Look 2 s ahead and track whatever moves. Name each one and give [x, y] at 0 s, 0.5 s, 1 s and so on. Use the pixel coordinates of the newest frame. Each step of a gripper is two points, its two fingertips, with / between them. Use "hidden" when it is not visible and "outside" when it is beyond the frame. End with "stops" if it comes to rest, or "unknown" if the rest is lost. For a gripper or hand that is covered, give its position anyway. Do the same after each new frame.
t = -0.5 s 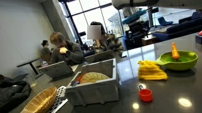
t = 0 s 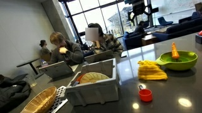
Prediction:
gripper: [148, 23]/[135, 27] [163, 11]/[149, 13] [171, 18]/[157, 18] [174, 24]/[161, 23] [170, 25]/[157, 24]

